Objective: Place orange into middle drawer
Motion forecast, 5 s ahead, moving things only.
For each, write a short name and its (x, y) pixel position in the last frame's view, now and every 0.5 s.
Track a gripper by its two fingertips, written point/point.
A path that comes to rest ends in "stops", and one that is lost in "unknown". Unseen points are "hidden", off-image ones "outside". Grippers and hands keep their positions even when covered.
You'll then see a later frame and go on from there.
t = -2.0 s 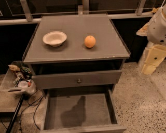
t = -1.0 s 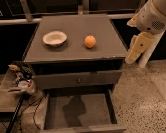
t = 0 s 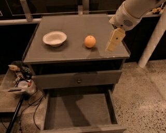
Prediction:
robot gripper: (108, 52)/(109, 42) (104, 52)/(105, 43) (96, 53)/(96, 43) (92, 53)/(93, 44) (92, 51)/(93, 42) (90, 50)/(91, 40) (88, 50)/(89, 40) (87, 49)/(88, 39) (87, 47)/(87, 40) (86, 45)/(86, 38) (88, 45)/(87, 36)

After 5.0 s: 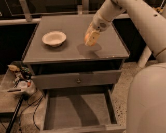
orange: (91, 40) (98, 41) (100, 52) (100, 66) (100, 72) (93, 77) (87, 85) (87, 92) (87, 96) (87, 100) (84, 103)
robot gripper: (88, 45)/(87, 36) (94, 47)/(93, 38) (96, 57)/(96, 48) (96, 72)/(96, 62) (95, 79)/(96, 68) (88, 84)/(89, 72) (83, 91)/(84, 79) (82, 97)/(85, 86) (82, 101)/(85, 90) (82, 105)/(85, 94) (80, 108)/(83, 97)

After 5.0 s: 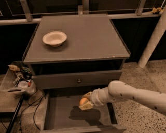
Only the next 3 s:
orange: (84, 103) (82, 104) (80, 105) stops
robot gripper: (80, 108)/(83, 97) (77, 109)/(80, 99) (75, 110)/(79, 100) (75, 108)/(79, 100) (75, 109)/(78, 101) stops

